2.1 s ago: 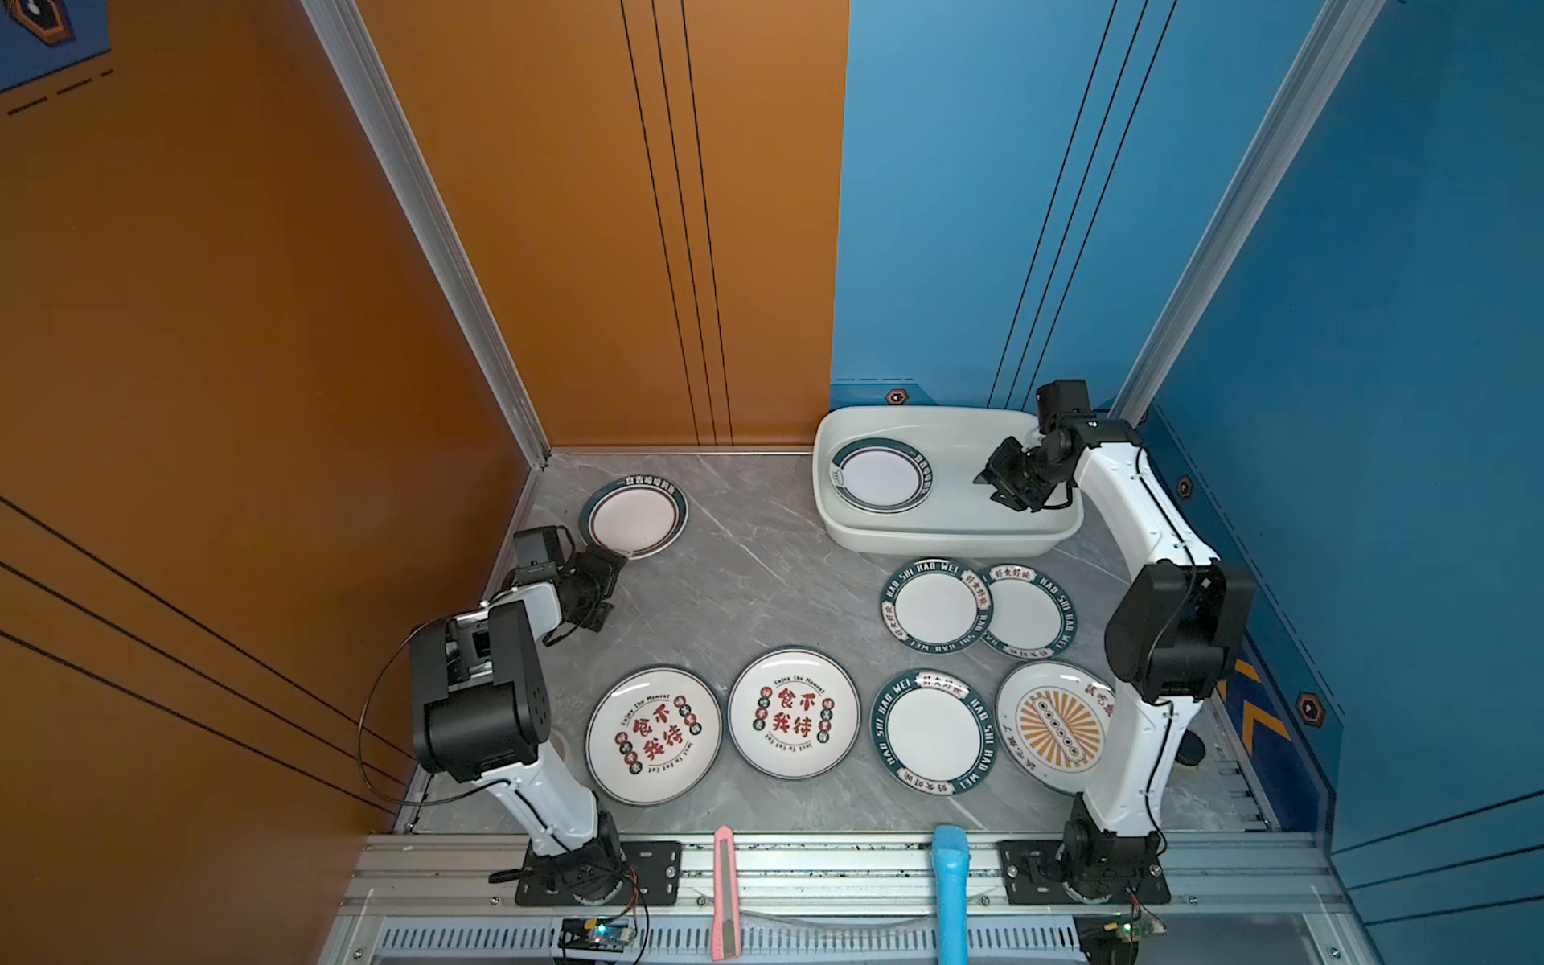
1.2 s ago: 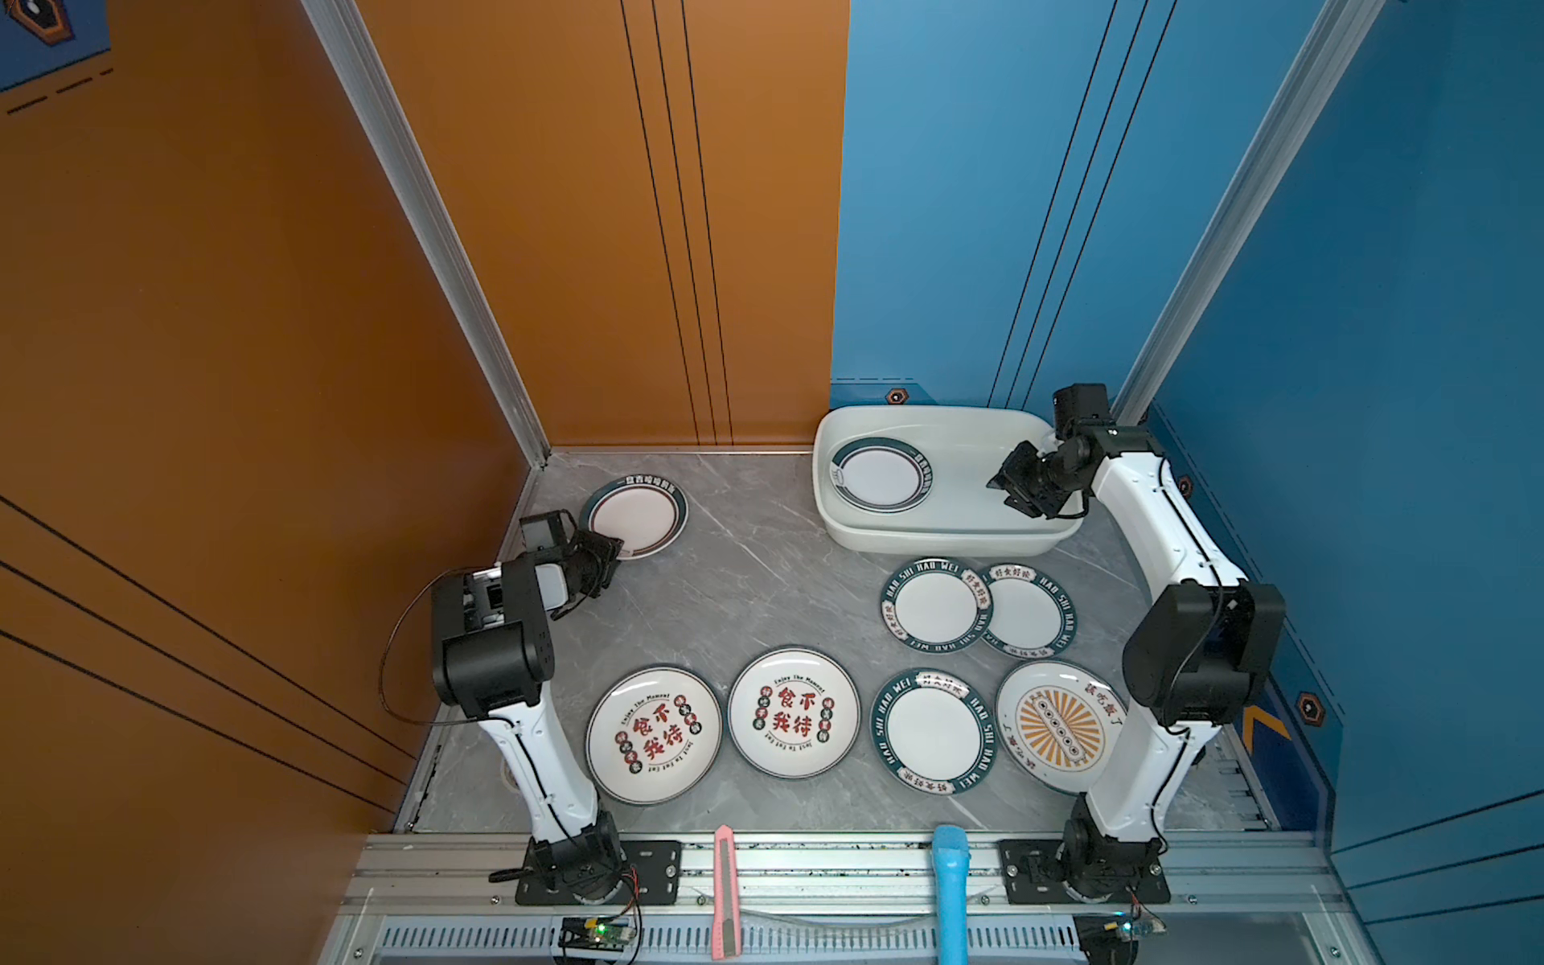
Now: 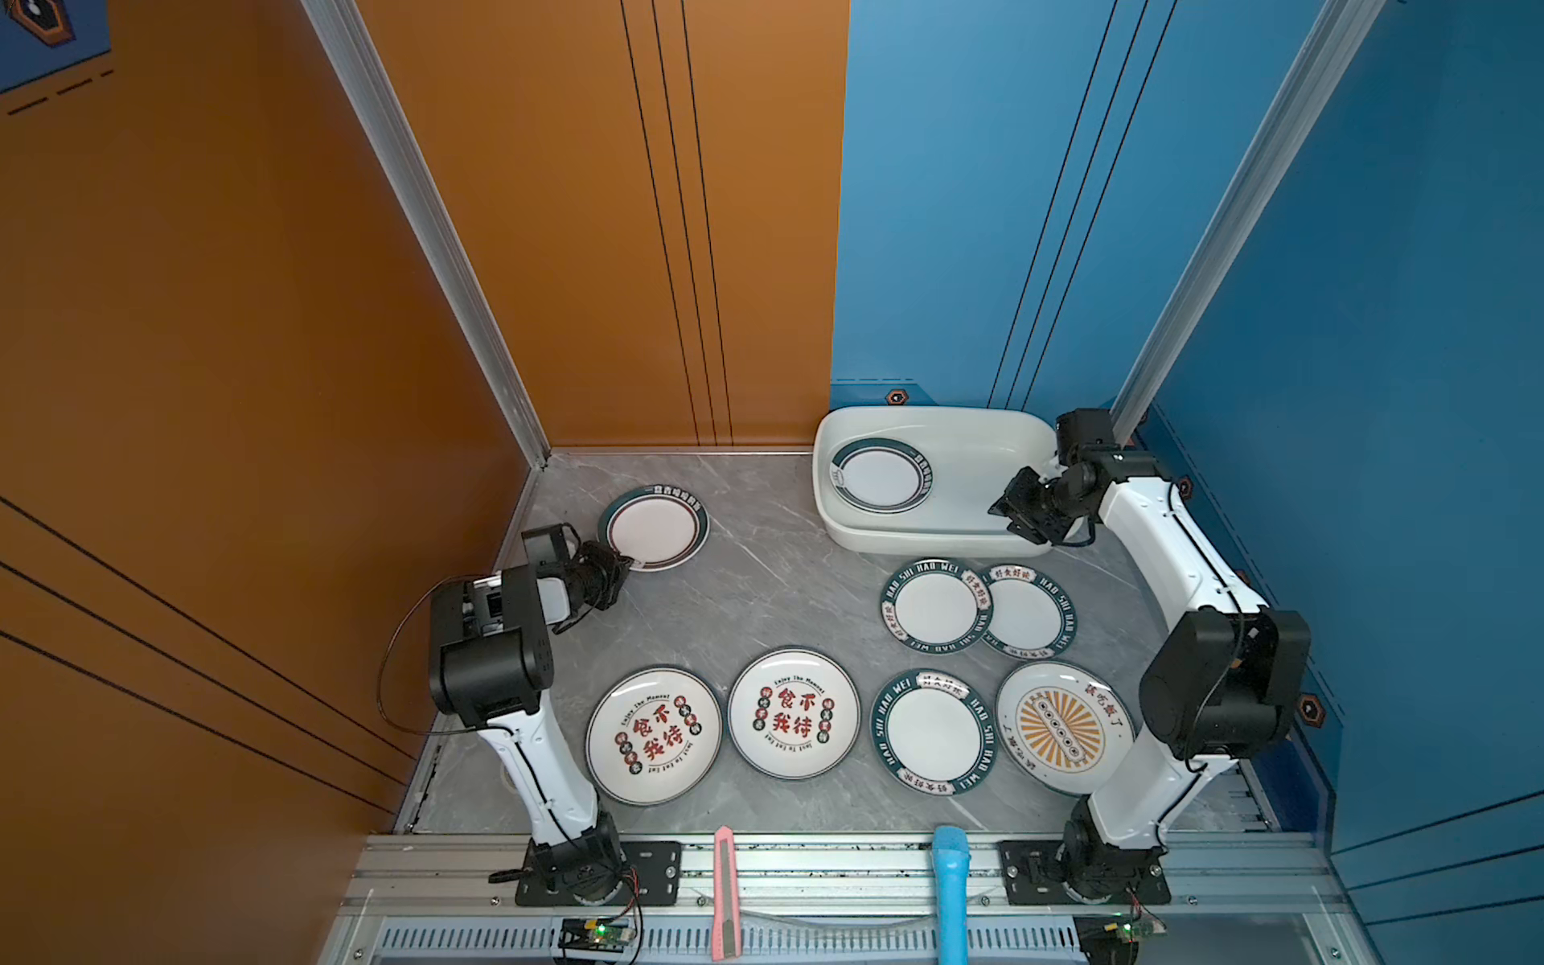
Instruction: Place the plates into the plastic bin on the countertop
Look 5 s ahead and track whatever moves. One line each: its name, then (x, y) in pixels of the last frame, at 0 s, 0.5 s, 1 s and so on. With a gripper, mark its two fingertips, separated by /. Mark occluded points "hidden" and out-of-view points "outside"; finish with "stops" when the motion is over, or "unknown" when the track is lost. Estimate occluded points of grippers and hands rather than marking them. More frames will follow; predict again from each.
green-rimmed plate with red ring: (654, 528) (694, 524) (740, 520) (797, 513) (810, 507) (818, 501) (836, 498) (878, 479) (906, 467) (905, 478) (899, 480)
robot's left gripper: (631, 561)/(632, 559) (648, 550)/(649, 547) (708, 562)/(709, 560) (752, 538)/(754, 536) (765, 531)/(767, 529) (775, 522)/(776, 520) (780, 538)/(794, 521) (764, 542)/(797, 512) (746, 550)/(780, 519) (730, 548)/(763, 516) (723, 550)/(755, 517)
robot's right gripper: (991, 511)/(1008, 527) (947, 483)/(970, 504) (863, 457)/(890, 481) (850, 463)/(874, 483) (848, 474)/(859, 485) (852, 491)/(854, 493) (860, 497)/(862, 499) (917, 480)/(919, 482) (940, 472)/(942, 475) (935, 481)/(936, 484) (922, 481)/(931, 492)

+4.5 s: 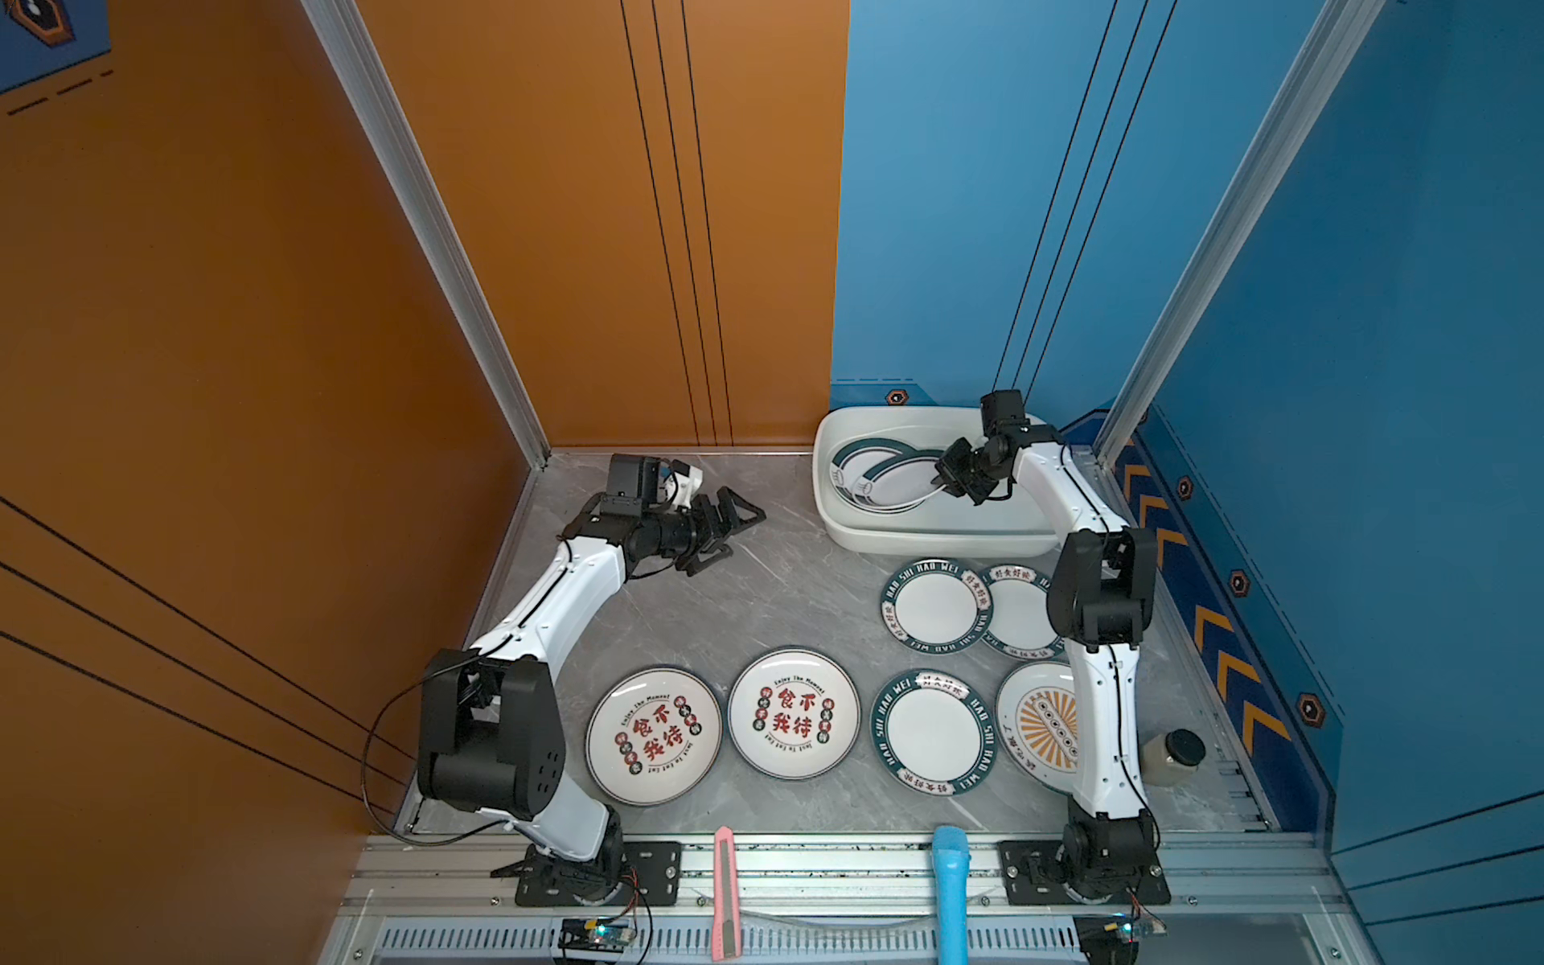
robot's left gripper: (730, 548)/(763, 516) (723, 550)/(755, 517) (721, 558)/(752, 523) (716, 563)/(747, 528) (716, 572)/(747, 537) (733, 576)/(765, 544) (754, 585)/(787, 556) stops
robot's right gripper: (935, 481)/(936, 484) (922, 481)/(931, 492) (928, 489)/(941, 503) (915, 479)/(928, 493) (929, 475)/(943, 489) (991, 495)/(1013, 511) (999, 588)/(1019, 606) (992, 605)/(1007, 619) (981, 616)/(993, 627) (977, 612)/(982, 617) (978, 607)/(980, 608)

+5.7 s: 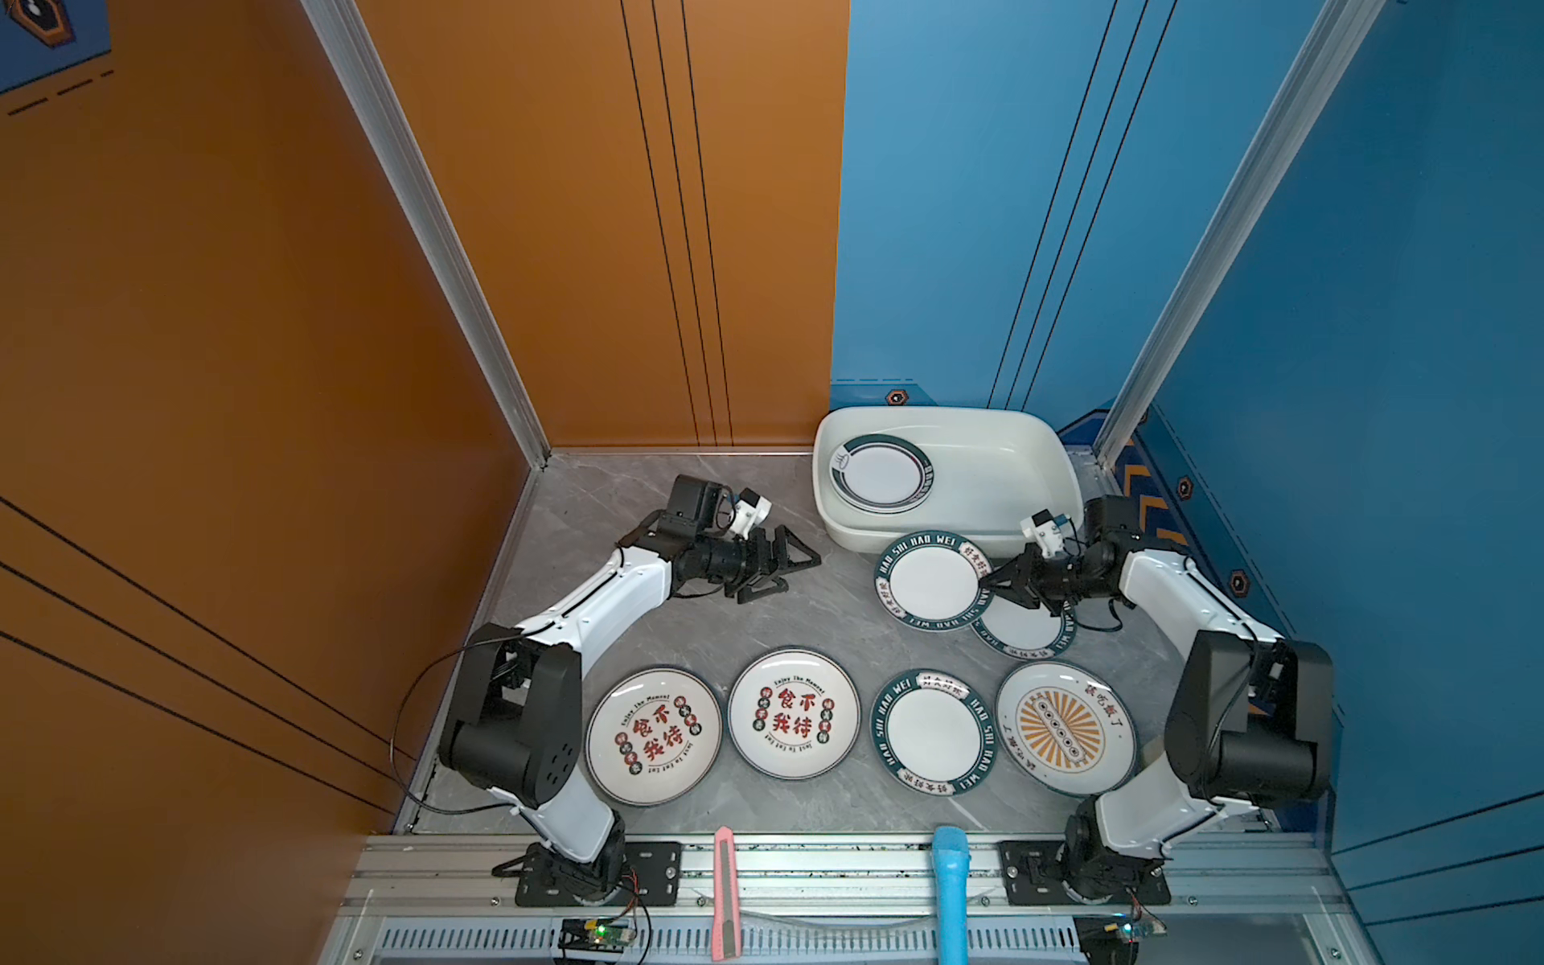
plate with lettered green rim: (931, 579) (893, 571) (870, 564) (864, 556) (859, 544) (888, 513) (941, 470) (984, 484) (1001, 495) (997, 497) (989, 499)
robot's left gripper: (788, 584)/(819, 561) (809, 574)/(831, 559) (827, 571)/(836, 564) (833, 558)/(835, 556) (830, 553)/(832, 550) (824, 560)/(837, 547) (772, 558)/(807, 539) (698, 573)/(736, 547) stops
robot's right gripper: (980, 584)/(981, 585) (939, 574)/(940, 575) (915, 562)/(917, 563) (904, 551)/(910, 557) (876, 546)/(880, 550) (873, 525)/(875, 528) (961, 474)/(963, 477) (1018, 480)/(1021, 484) (1019, 496)/(1022, 499) (1021, 501)/(1027, 510) (1028, 511)/(1037, 522)

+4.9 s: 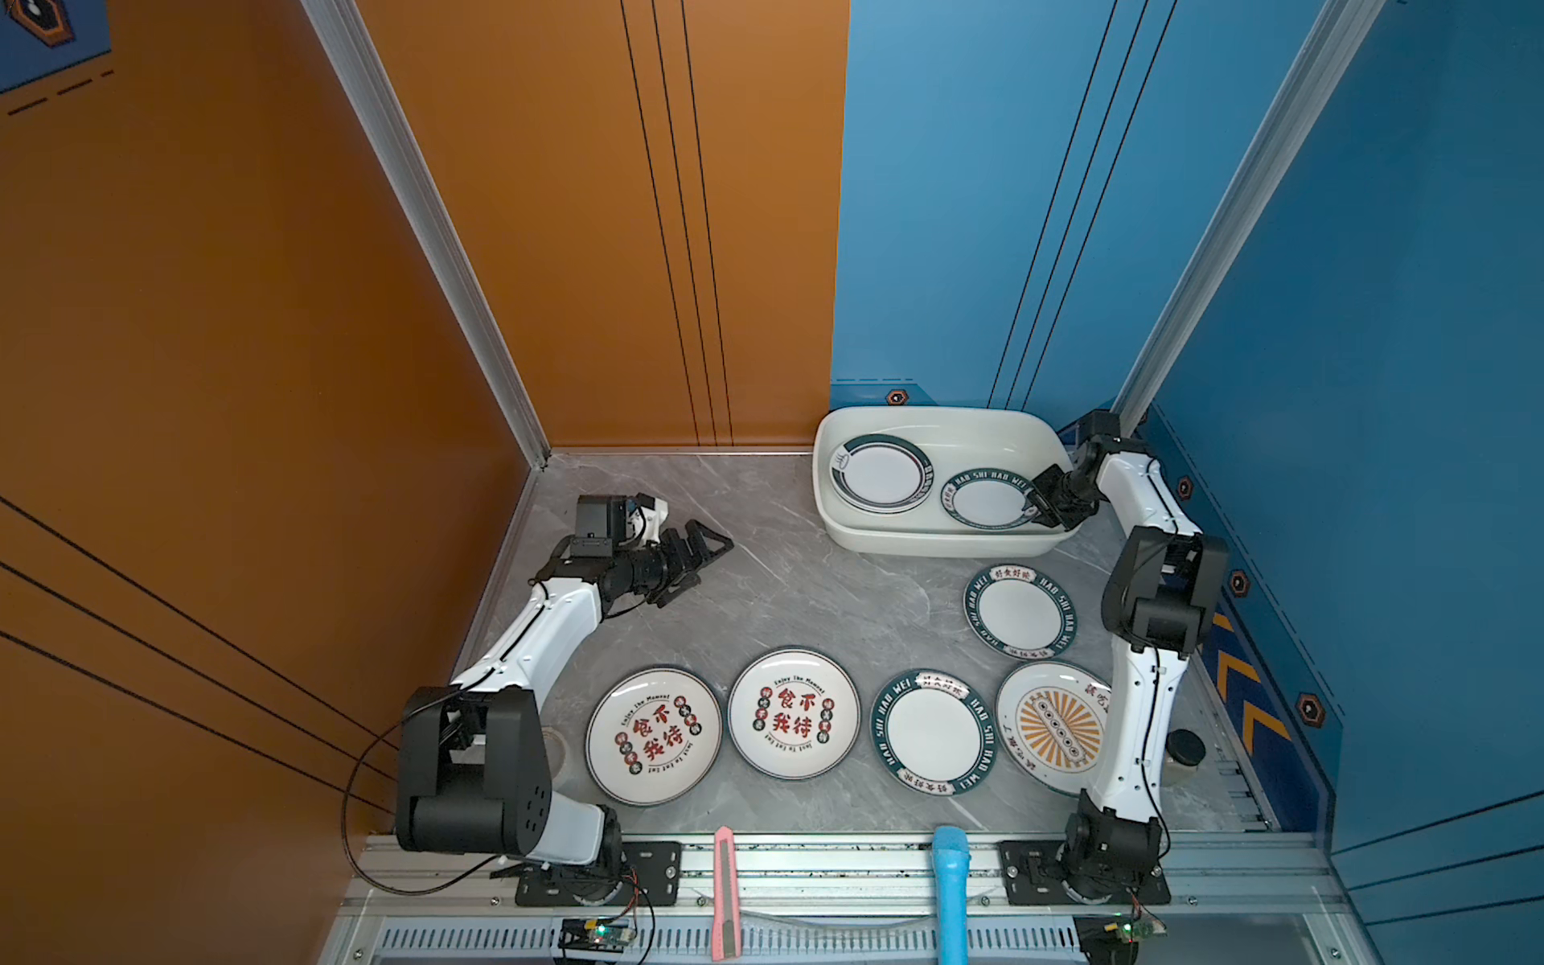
plate with lettered green rim: (1020, 610) (1020, 610) (1020, 610) (1020, 610) (1020, 610) (1020, 610) (1020, 610) (1018, 610) (965, 606) (929, 625) (908, 591)
robot's left gripper: (699, 576)/(731, 545) (722, 562)/(756, 535) (851, 570)/(892, 552) (919, 604)/(961, 584) (949, 625)/(988, 604) (969, 620)/(987, 609) (972, 620)/(979, 617) (968, 617)/(970, 616) (923, 609)/(925, 608) (880, 617)/(882, 616) (837, 559)/(839, 558)
robot's right gripper: (1026, 509)/(1034, 519) (1040, 504)/(1049, 515) (1079, 446)/(1093, 461) (1071, 506)/(1087, 522) (1075, 527)/(1091, 544) (1082, 541)/(1099, 559) (1081, 544)/(1097, 562) (1079, 547)/(1095, 565) (1071, 553)/(1087, 571) (1046, 544)/(1063, 563) (960, 537)/(982, 560)

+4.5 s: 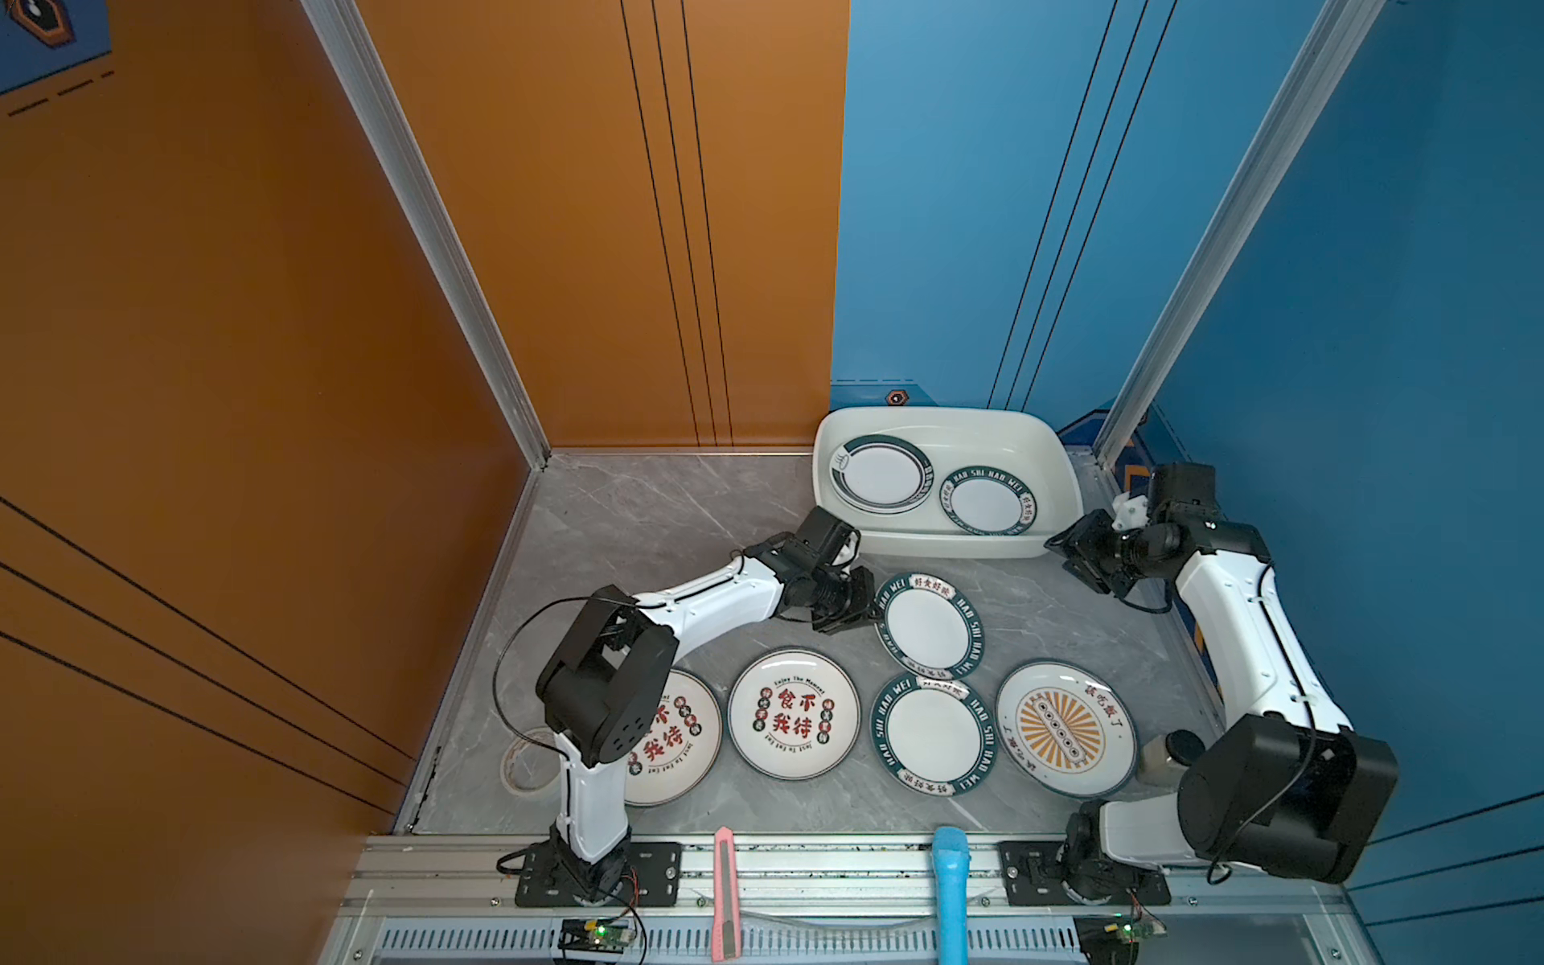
plate with lettered green rim: (929, 625) (908, 591) (887, 556) (879, 533) (885, 507) (947, 466) (1004, 478) (999, 490) (999, 499) (1001, 504) (1008, 511)
robot's left gripper: (880, 617)/(882, 616) (837, 559)/(839, 558) (823, 552)/(824, 550) (829, 542)/(831, 540) (818, 542)/(832, 529) (778, 538)/(818, 511) (726, 548)/(770, 521) (708, 557)/(750, 529) (710, 560)/(752, 532) stops
robot's right gripper: (1046, 544)/(1063, 563) (960, 537)/(982, 560) (919, 531)/(932, 548) (895, 532)/(900, 540) (891, 520)/(893, 523) (980, 453)/(983, 456) (1028, 476)/(1031, 480) (1020, 487)/(1023, 491) (1021, 496)/(1024, 500) (1022, 503)/(1028, 511) (1031, 513)/(1041, 525)

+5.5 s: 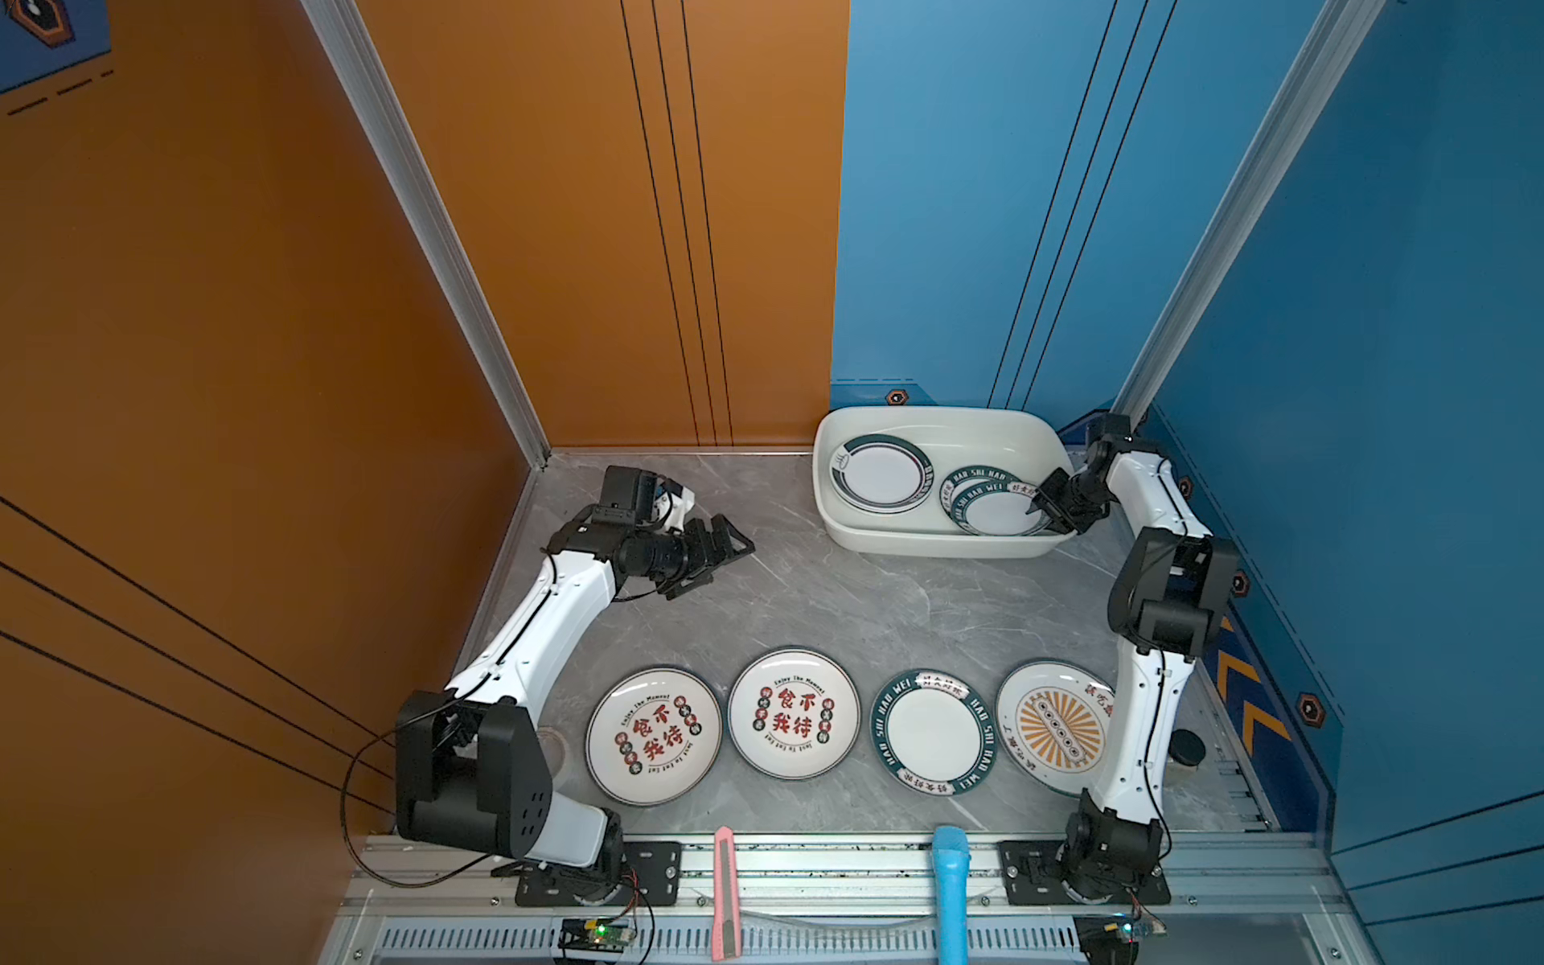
plate with lettered green rim: (934, 731) (934, 731) (934, 731) (934, 731) (934, 731) (934, 731) (936, 738) (938, 743) (904, 674) (883, 627) (873, 601)
robot's left gripper: (711, 575)/(752, 548) (714, 576)/(753, 550) (806, 592)/(847, 590) (861, 625)/(895, 634) (882, 658)/(906, 667) (893, 689)/(910, 696) (895, 700)/(901, 703) (898, 700)/(899, 700) (861, 644)/(863, 644) (844, 601)/(846, 601) (816, 571)/(818, 571)
robot's right gripper: (1030, 513)/(1043, 526) (1037, 509)/(1051, 523) (1054, 453)/(1068, 467) (1063, 480)/(1080, 496) (1088, 509)/(1104, 526) (1084, 513)/(1099, 530) (1080, 528)/(1095, 546) (1081, 538)/(1097, 555) (1067, 540)/(1085, 560) (990, 512)/(1012, 540) (924, 531)/(944, 553)

